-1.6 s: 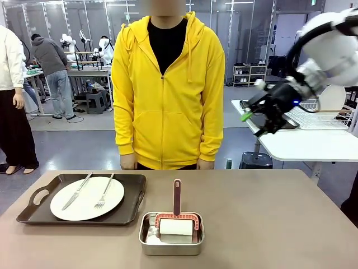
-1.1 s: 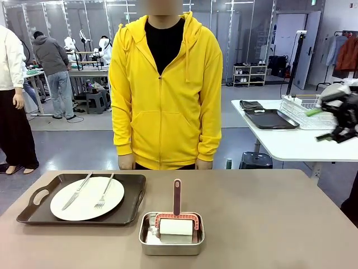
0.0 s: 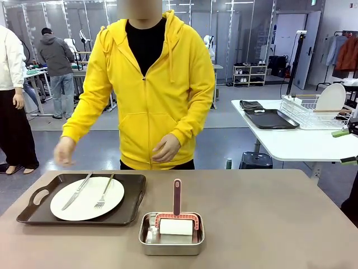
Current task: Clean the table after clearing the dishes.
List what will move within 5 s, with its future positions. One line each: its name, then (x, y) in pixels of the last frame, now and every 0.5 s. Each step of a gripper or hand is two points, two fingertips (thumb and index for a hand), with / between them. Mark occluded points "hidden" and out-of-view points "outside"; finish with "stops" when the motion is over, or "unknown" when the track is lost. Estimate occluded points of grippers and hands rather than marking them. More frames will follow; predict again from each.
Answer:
dark brown serving tray: (84, 199) (89, 196) (119, 183) (184, 153) (250, 124) (258, 116) (266, 116) (270, 118) stops
round white plate: (87, 198) (91, 196) (120, 183) (185, 153) (251, 123) (257, 115) (263, 114) (268, 116) stops
silver table knife: (77, 192) (81, 190) (110, 178) (178, 152) (246, 126) hidden hidden (266, 118) stops
silver fork: (105, 192) (108, 190) (133, 177) (191, 149) (248, 120) hidden hidden (268, 115) stops
hand on the left: (73, 163)/(63, 165) (59, 172)/(50, 179) (83, 168)/(76, 179) (162, 145)/(159, 157) (241, 122)/(242, 135) (265, 118)/(263, 126) (279, 116)/(275, 124) (279, 118)/(277, 124) (275, 117)/(273, 122) (270, 115)/(267, 118) (270, 115)/(267, 118)
hand on the right: (153, 150)/(152, 157) (148, 164)/(152, 176) (162, 160)/(168, 174) (204, 131)/(209, 142) (246, 102)/(249, 110) outside outside outside outside outside outside
robot's left gripper: outside outside outside outside outside (5, 150)/(6, 161) (92, 157)/(90, 156) (136, 163)/(137, 154) (155, 165)/(157, 156) (155, 164)/(157, 155) (156, 167)/(159, 158)

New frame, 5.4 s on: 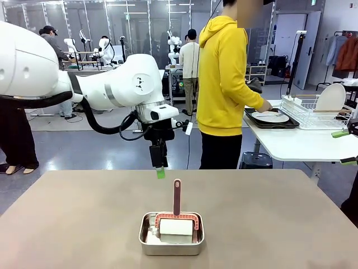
pink lint roller: (177, 214) (177, 214) (177, 214) (177, 214) (177, 214) (177, 212) (178, 204) (172, 190) (143, 178) (107, 189) (102, 198)
silver table knife: (270, 109) (274, 82) (267, 82) (267, 81) hidden (290, 83) (290, 93) (289, 100) stops
dark grey dishcloth: (253, 87) (266, 82) (264, 85) (263, 84) (258, 83) (250, 89) (250, 92) (250, 94) hidden (259, 92) (260, 93)
hand on the left: (272, 108)/(270, 110) (274, 86)/(272, 90) (266, 83)/(266, 87) (266, 83)/(266, 88) (266, 83)/(267, 88) (291, 74)/(292, 80) (287, 75)/(288, 81) (279, 91)/(278, 96) (270, 109)/(266, 112) (264, 95)/(263, 99) (263, 88)/(262, 92)
hand on the right: (249, 82)/(252, 86) (260, 81)/(265, 85) (260, 80)/(266, 85) (260, 80)/(265, 85) outside outside outside outside outside outside outside
robot's left gripper: (163, 177)/(167, 166) (168, 181)/(172, 171) (174, 188)/(177, 179) (176, 195)/(179, 188) (179, 200)/(179, 199) (178, 202)/(178, 201) (179, 201)/(179, 199) (175, 171)/(174, 169) (143, 157)/(140, 157) (98, 177)/(94, 179) (93, 186)/(89, 188)

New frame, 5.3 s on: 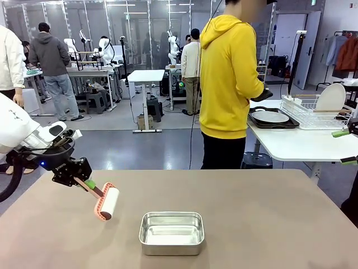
pink lint roller: (102, 199) (100, 201) (98, 207) (98, 209) (87, 209) (53, 210) (25, 212) (12, 204) (9, 187) (7, 180) (7, 180)
round white plate: (270, 117) (270, 117) (270, 117) (270, 117) (270, 117) (270, 117) (269, 115) (267, 111) (264, 104) (270, 104) (269, 105)
silver fork: hidden hidden hidden (275, 83) (289, 92) (294, 100) stops
dark grey dishcloth: (261, 94) (259, 91) (258, 88) hidden (250, 92) hidden hidden hidden (263, 98) (267, 103) (265, 105)
hand on the left: (265, 87)/(263, 91) (262, 86)/(261, 91) (264, 84)/(264, 88) (276, 79)/(278, 83) (293, 88)/(295, 91) (302, 98)/(302, 103) (286, 110)/(284, 116) (276, 110)/(274, 115) (271, 101)/(269, 107) stops
robot's left gripper: (94, 186)/(89, 188) (93, 188)/(89, 190) (88, 196)/(84, 198) (93, 196)/(89, 199) (85, 198)/(81, 201) (50, 197)/(46, 199) (11, 201)/(6, 202) (3, 182)/outside outside stops

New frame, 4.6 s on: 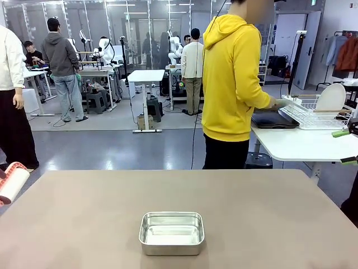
pink lint roller: (7, 180) (7, 180) (49, 157) (94, 173) (139, 188) (177, 207) (168, 211) (169, 214) stops
round white plate: (272, 105) (268, 105) (265, 103) (285, 103) (305, 102) (324, 101) stops
dark grey dishcloth: (268, 105) (264, 105) (276, 100) hidden hidden hidden hidden (256, 105) (252, 105) stops
hand on the left: (277, 102)/(274, 107) (272, 101)/(269, 106) (271, 100)/(279, 104) (292, 96)/(298, 101) (313, 91)/(316, 98) (336, 88)/(337, 95) (285, 118)/(280, 126) (238, 140)/(233, 146) (242, 137)/(237, 143) (244, 135)/(239, 140) (222, 140)/(217, 145)
hand on the right: outside outside outside outside outside outside outside (250, 101)/(249, 106) (242, 102)/(242, 106) outside outside
robot's left gripper: outside outside (45, 144)/(41, 142) (115, 144)/(115, 140) (156, 173)/(157, 169) (177, 192)/(178, 188) (170, 199)/(170, 195) (170, 203)/(170, 199) (170, 205)/(170, 193) (172, 202)/(172, 189) (172, 203)/(172, 189)

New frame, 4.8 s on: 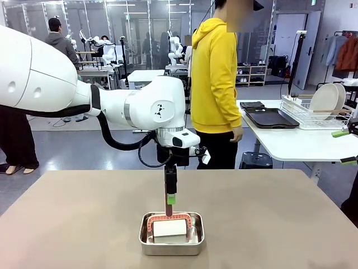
hand on the left: (241, 136)/(235, 142) (194, 145)/(190, 150) (148, 154)/(145, 158) (141, 150)/(138, 154) (151, 150)/(147, 154) (156, 154)/(152, 158) (147, 157)/(143, 162) (143, 159)/(139, 165) stops
hand on the right: outside outside (204, 138)/(206, 141) (204, 145)/(207, 149) (208, 154)/(211, 158) (217, 160)/(219, 164) (210, 163)/(210, 167) (203, 162)/(203, 167) stops
robot's left gripper: (172, 202)/(172, 188) (172, 203)/(172, 189) (172, 189)/(168, 180) (156, 155)/(146, 159) (105, 133)/(99, 149) (49, 134)/(49, 155) outside outside stops

